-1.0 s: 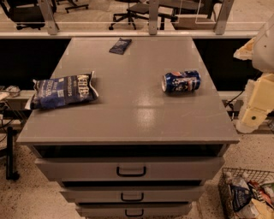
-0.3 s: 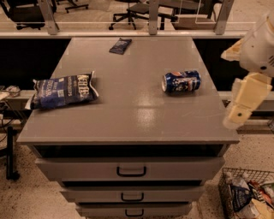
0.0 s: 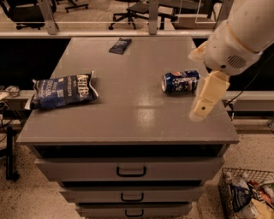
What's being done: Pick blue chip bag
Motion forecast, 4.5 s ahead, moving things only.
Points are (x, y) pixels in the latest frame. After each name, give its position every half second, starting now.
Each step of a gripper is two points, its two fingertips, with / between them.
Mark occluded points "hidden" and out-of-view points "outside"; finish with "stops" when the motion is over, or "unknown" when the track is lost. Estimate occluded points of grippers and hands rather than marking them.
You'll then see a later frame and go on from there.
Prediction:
robot gripper: (195, 119)/(189, 57) (166, 114)/(162, 55) (137, 108)/(135, 53) (121, 111)/(120, 56) (92, 117)/(92, 65) (77, 120)/(78, 70) (69, 117)/(71, 75) (64, 111)/(67, 81) (62, 103)/(64, 83) (60, 94)/(64, 78)

